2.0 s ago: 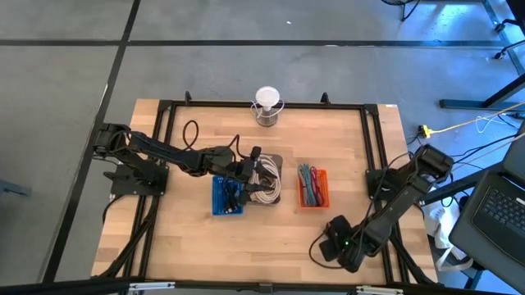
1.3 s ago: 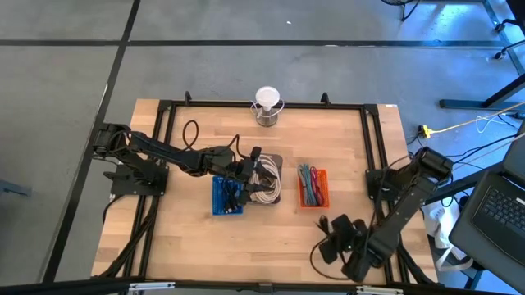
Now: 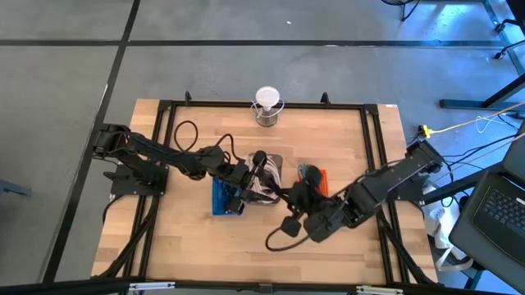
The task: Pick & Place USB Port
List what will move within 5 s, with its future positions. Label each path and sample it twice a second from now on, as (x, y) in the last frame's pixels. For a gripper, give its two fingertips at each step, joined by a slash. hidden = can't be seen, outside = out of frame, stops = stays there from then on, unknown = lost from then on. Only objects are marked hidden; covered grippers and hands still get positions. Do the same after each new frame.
small black USB adapter: (269, 187) (266, 191) (269, 191) (266, 181) (247, 172) (229, 175) (224, 188) (225, 193) stops
robot's left gripper: (280, 189)/(275, 200) (278, 192)/(277, 196) (278, 194)/(277, 196) (276, 189)/(275, 190) (230, 161)/(230, 162) (229, 168)/(229, 169) (221, 186)/(222, 187) (220, 192)/(221, 192) (219, 189)/(224, 192) (215, 174)/(219, 182) (198, 167)/(198, 176)
robot's right gripper: (277, 192)/(278, 191) (275, 194)/(276, 192) (274, 196)/(278, 187) (301, 196)/(311, 183) (320, 196)/(331, 184) (323, 191)/(334, 179) (324, 191)/(334, 179) (324, 191)/(334, 180) (324, 192)/(335, 180) (323, 192)/(333, 180) (337, 167)/(343, 159)

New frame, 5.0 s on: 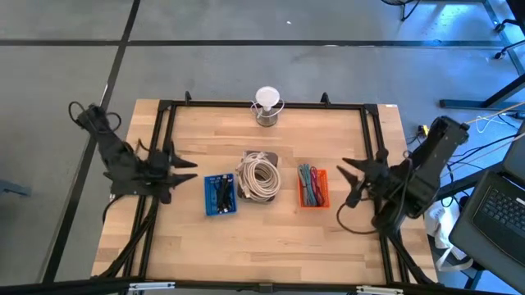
robot's left gripper: (198, 167)/(198, 176) (201, 167)/(201, 170) (205, 158)/(205, 158) (206, 155)/(206, 155) (211, 153)/(211, 153) stops
robot's right gripper: (337, 167)/(343, 159) (341, 161)/(341, 161) (324, 173)/(324, 173) (337, 165)/(337, 165) (338, 161)/(338, 161) (335, 178)/(335, 178) (331, 189)/(331, 189) (331, 194)/(331, 194) (330, 169)/(330, 168) (330, 160)/(330, 158) (330, 160)/(330, 158)

